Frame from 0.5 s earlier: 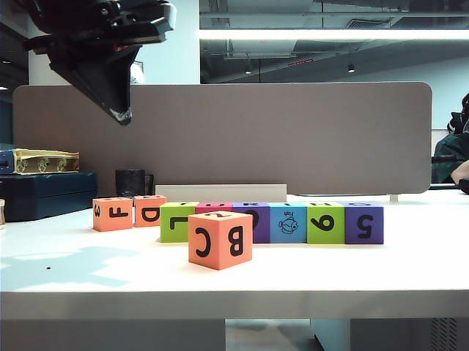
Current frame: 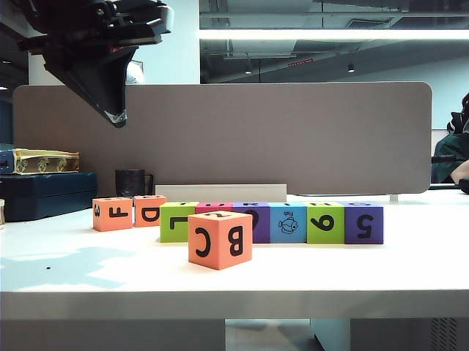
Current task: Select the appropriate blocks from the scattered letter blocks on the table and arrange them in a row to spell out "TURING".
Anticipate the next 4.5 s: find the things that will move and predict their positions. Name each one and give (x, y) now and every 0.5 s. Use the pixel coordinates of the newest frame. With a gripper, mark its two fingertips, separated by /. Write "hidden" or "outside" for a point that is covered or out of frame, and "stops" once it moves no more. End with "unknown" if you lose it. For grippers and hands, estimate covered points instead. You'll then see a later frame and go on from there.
robot's left gripper: (122, 124)/(123, 125) (90, 131)/(91, 132) (59, 106)/(62, 108) outside outside outside stops

